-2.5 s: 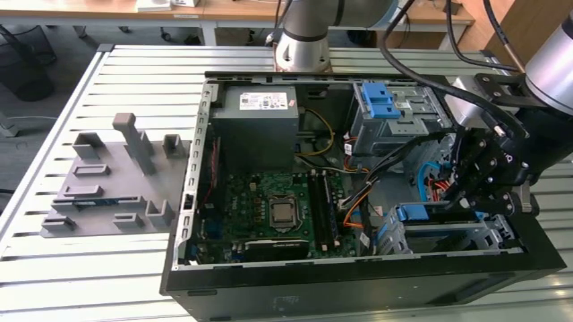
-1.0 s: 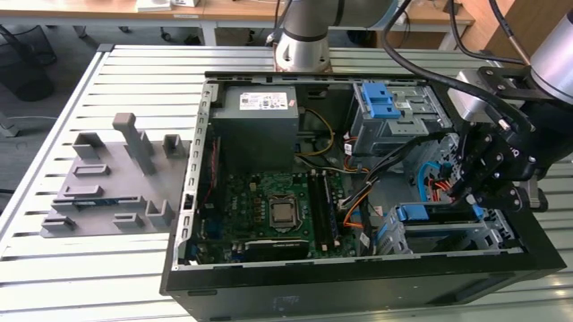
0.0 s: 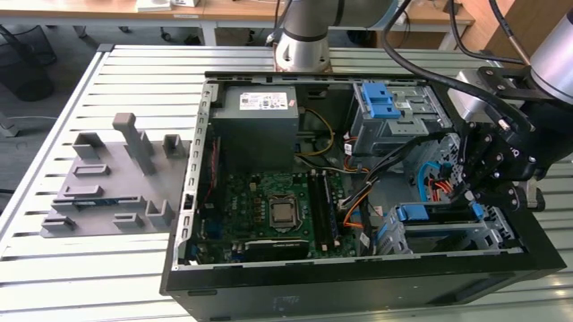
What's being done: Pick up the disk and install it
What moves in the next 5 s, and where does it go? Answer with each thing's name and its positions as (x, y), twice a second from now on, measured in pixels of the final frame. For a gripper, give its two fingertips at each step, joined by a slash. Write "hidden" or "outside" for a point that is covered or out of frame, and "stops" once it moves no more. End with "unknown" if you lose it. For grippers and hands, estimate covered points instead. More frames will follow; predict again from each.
gripper: (459, 200)/(459, 201) (459, 200)/(459, 201) (458, 200)/(458, 201) (455, 200)/(455, 201) (455, 199)/(455, 200) (454, 198)/(454, 198) (447, 198)/(447, 198) (449, 195)/(450, 195) (452, 188)/(452, 189) (451, 183)/(451, 184) (452, 183)/(453, 183)

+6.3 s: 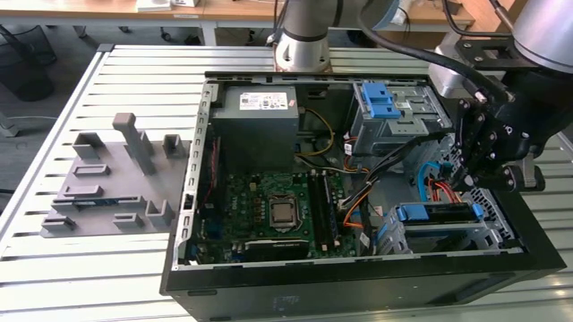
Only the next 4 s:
gripper: (459, 187)/(459, 187) (462, 184)/(462, 185) (449, 185)/(450, 185) (442, 185)/(443, 185) (440, 179)/(440, 180) (439, 175)/(439, 175) (442, 179)/(442, 179) (436, 178)/(436, 179) (434, 178)/(434, 179)

